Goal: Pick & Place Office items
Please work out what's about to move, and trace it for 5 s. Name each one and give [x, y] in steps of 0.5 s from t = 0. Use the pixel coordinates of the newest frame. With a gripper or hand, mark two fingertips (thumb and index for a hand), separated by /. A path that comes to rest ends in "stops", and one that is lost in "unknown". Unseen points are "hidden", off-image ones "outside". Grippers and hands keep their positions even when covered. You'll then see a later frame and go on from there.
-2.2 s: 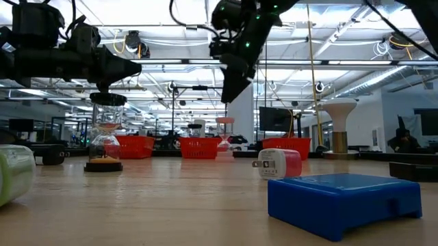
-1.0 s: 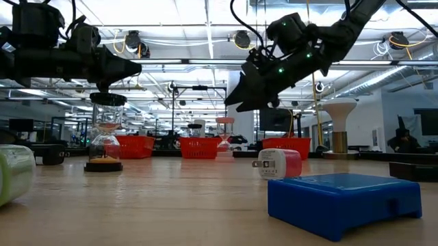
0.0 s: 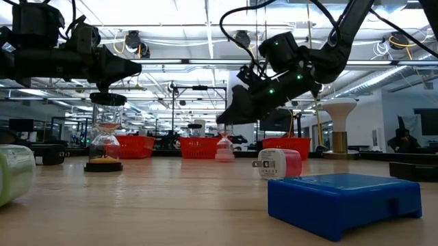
pink hourglass: [225, 139] [213, 103] [214, 124] [216, 137] [217, 141] stops
human hand: outside outside outside [309, 44]/[309, 1] [312, 61]/[299, 6] [314, 64]/[296, 2] outside outside outside outside outside
robot's left gripper: [142, 68]/[142, 66] [142, 68]/[142, 66] [142, 68]/[142, 66] [142, 68]/[142, 66] [142, 68]/[142, 66] [142, 68]/[142, 66] [142, 68]/[142, 66] [142, 66]/[141, 64] [146, 71]/[146, 71] [150, 71]/[150, 71] [172, 70]/[172, 69]
robot's right gripper: [218, 122]/[225, 123] [207, 83]/[214, 85] [207, 111]/[214, 112] [212, 121]/[218, 122] [213, 126]/[219, 126] [212, 125]/[221, 124] [227, 95]/[231, 95] [279, 110]/[279, 110] [286, 111]/[286, 111] [304, 113]/[302, 114] [319, 124]/[297, 130]

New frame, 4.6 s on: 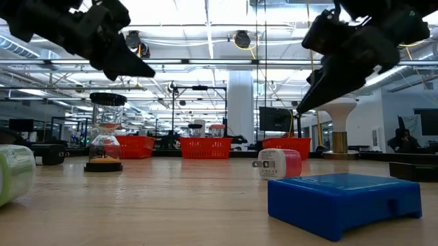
pink and white USB charger: [279, 164] [279, 164] [275, 163] [277, 134] [284, 82] [281, 65] [280, 57] [270, 60] [249, 95] [262, 132] [266, 141]
robot's left gripper: [155, 73]/[155, 73] [177, 67]/[177, 67] [190, 74]/[190, 74] [188, 77]/[192, 65] [231, 71]/[239, 54] [271, 65]/[282, 50] [275, 62]/[281, 51] [263, 53]/[267, 45] [243, 95]/[246, 92] [261, 131]/[264, 130] [259, 140]/[263, 139]
robot's right gripper: [305, 108]/[301, 110] [314, 124]/[290, 130] [303, 167]/[278, 166] [288, 145]/[279, 147] [294, 78]/[290, 85] [291, 65]/[286, 71] [289, 58]/[284, 65] [291, 67]/[286, 77] [323, 110]/[321, 112] [332, 114]/[332, 114] [334, 117]/[334, 117]

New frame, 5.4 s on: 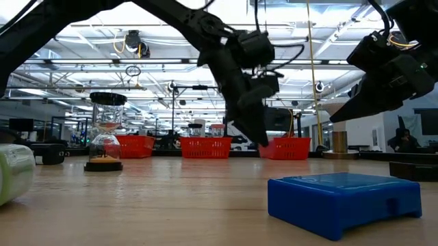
pink and white USB charger: [266, 146] [266, 152] [268, 155] [268, 155] [268, 155] [268, 155] [268, 155] [269, 155] [273, 147] [282, 126] [291, 137]
robot's left gripper: [260, 145]/[263, 145] [258, 150]/[264, 149] [260, 115]/[263, 114] [220, 82]/[220, 81] [158, 60]/[158, 59] [154, 59]/[154, 57] stops
robot's right gripper: [334, 117]/[334, 117] [334, 117]/[334, 117] [336, 120]/[336, 120] [333, 123]/[333, 123] [326, 125]/[326, 125] [306, 113]/[306, 115] [278, 129]/[283, 132] [261, 144]/[271, 144] [266, 154]/[271, 154] [274, 118]/[280, 118] [284, 131]/[291, 130]

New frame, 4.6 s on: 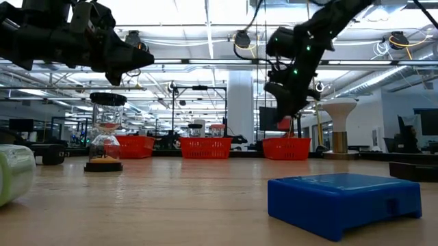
pink and white USB charger: [284, 122] [292, 140] [290, 150] stops
flat black plastic case: [420, 172] [420, 172] [420, 172] [420, 172] [420, 172] [420, 172] [420, 172] [420, 172] [420, 172] [415, 169] [372, 155]
robot's left gripper: [154, 59]/[154, 57] [154, 59]/[154, 57] [154, 59]/[154, 57] [154, 59]/[154, 57] [155, 58]/[154, 56] [157, 59]/[156, 57] [183, 75]/[183, 75] [194, 80]/[194, 79] [194, 80]/[194, 79] [194, 80]/[194, 79] [186, 86]/[187, 86]
robot's right gripper: [278, 120]/[284, 119] [285, 135]/[291, 134] [285, 146]/[292, 145] [281, 145]/[290, 143] [277, 120]/[281, 120] [294, 131]/[294, 131] [316, 125]/[316, 125] [413, 126]/[397, 131] outside outside [393, 151]/[382, 151]

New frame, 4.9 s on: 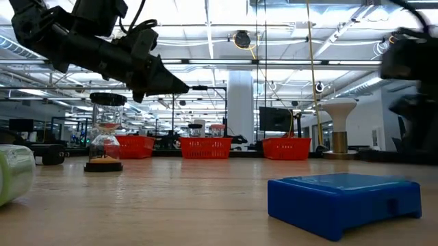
flat black plastic case: [395, 157] [280, 146] [202, 144] [188, 154] [188, 160] [188, 160] [188, 160] [187, 159] [186, 147] [182, 105] [167, 106]
robot's left gripper: [189, 88]/[189, 88] [170, 93]/[170, 93] [161, 101]/[161, 101] [159, 103]/[159, 103] [161, 101]/[161, 101] [183, 114]/[190, 108] [192, 149]/[206, 147] [192, 164]/[205, 164] [198, 151]/[208, 151] [181, 105]/[191, 103] [155, 107]/[165, 107]
robot's right gripper: [434, 162]/[416, 161] [276, 134]/[273, 134] [209, 153]/[207, 151] [203, 157]/[201, 154] [232, 120]/[230, 119] [299, 95]/[298, 96] [317, 73]/[316, 74] [317, 68]/[316, 69] [317, 68]/[316, 69] [317, 69]/[316, 70] [319, 78]/[318, 79]

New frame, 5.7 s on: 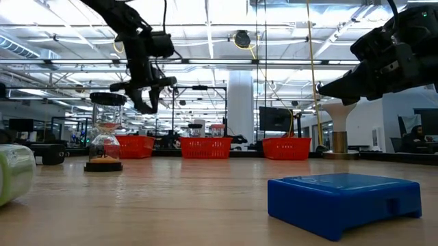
flat black plastic case: [146, 109] [141, 119] [137, 129] [140, 132] [140, 137] hidden hidden hidden hidden hidden hidden
robot's left gripper: [144, 115]/[154, 114] [138, 131]/[148, 131] [134, 138]/[144, 138] [135, 138]/[145, 137] [139, 137]/[149, 137] [135, 148]/[148, 147] [139, 136]/[152, 135] [182, 111]/[183, 110] [190, 102]/[190, 102] [186, 82]/[186, 82] [135, 95]/[135, 95]
robot's right gripper: [326, 95]/[324, 95] [326, 95]/[325, 96] [326, 96]/[325, 96] [326, 96]/[325, 96] [326, 96]/[325, 96] [326, 96]/[325, 96] [326, 96]/[325, 96] [326, 96]/[325, 96] [326, 96]/[325, 96] [325, 93]/[324, 93] [321, 75]/[320, 76]

